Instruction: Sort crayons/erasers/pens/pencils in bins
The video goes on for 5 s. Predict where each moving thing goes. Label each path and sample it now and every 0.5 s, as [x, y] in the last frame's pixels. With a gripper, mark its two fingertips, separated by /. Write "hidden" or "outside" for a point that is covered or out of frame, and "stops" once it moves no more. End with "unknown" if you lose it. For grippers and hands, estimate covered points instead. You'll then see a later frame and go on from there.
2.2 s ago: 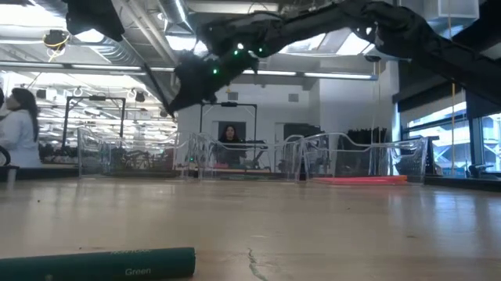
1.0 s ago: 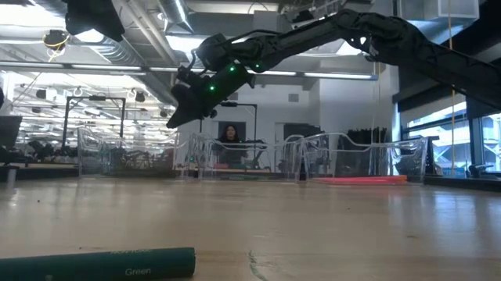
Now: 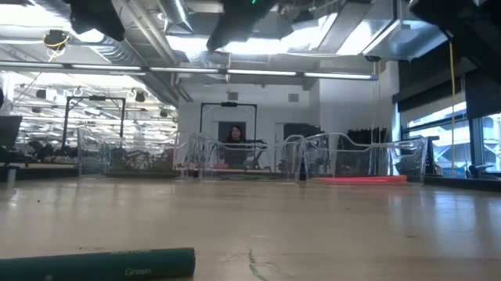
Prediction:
green crayon: [94, 266] [94, 266] [94, 266] [94, 266] [94, 266] [94, 266] [94, 266] [94, 266] [92, 264] [88, 259] [87, 257]
robot's left gripper: [122, 39]/[123, 34] [137, 46]/[133, 41] [127, 69]/[118, 63] [88, 58]/[75, 50] [14, 44]/outside [46, 34]/[31, 22] [37, 24]/[23, 11] outside [57, 1]/outside stops
robot's right gripper: [205, 49]/[208, 51] outside/[240, 1] outside [305, 10]/[295, 25] outside/[262, 13] [254, 32]/[236, 53] [164, 21]/[161, 44] [164, 106]/[155, 126] [113, 243]/[106, 223] [127, 275]/[123, 244] [136, 268]/[132, 246]

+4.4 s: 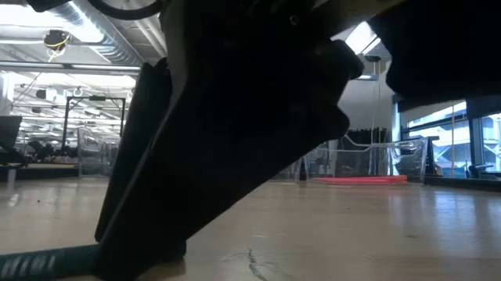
green crayon: [88, 259] [87, 258] [86, 256] [85, 255] [84, 254] [79, 201] [95, 106] [149, 88] [199, 110] [249, 132] [251, 155]
robot's left gripper: [57, 0]/outside [57, 0]/outside [57, 0]/outside [57, 0]/outside [57, 0]/outside [55, 0]/outside outside [69, 1]/outside [116, 6]/[114, 2] [136, 28]/[137, 25] [137, 31]/[139, 29]
robot's right gripper: [127, 279]/[122, 247] [134, 269]/[131, 244] [143, 276]/[136, 256] outside/[176, 269] outside/[183, 279] [152, 200]/[150, 199] [150, 98]/[151, 100] [184, 84]/[185, 85] [223, 96]/[224, 97] [255, 128]/[256, 128] [259, 146]/[259, 146]

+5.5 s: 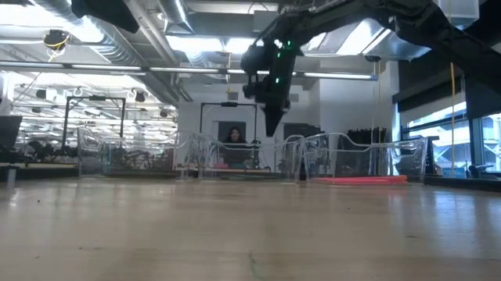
robot's left gripper: [137, 31]/[139, 29] [120, 24]/[120, 24] [114, 25]/[114, 25] [114, 49]/[114, 49] [123, 69]/[123, 69] [123, 59]/[123, 59] stops
robot's right gripper: [268, 137]/[270, 136] [271, 77]/[271, 77] [302, 0]/[302, 0] outside [377, 20]/[377, 20] [395, 38]/[395, 38] [395, 58]/[394, 58] [395, 68]/[394, 69] stops

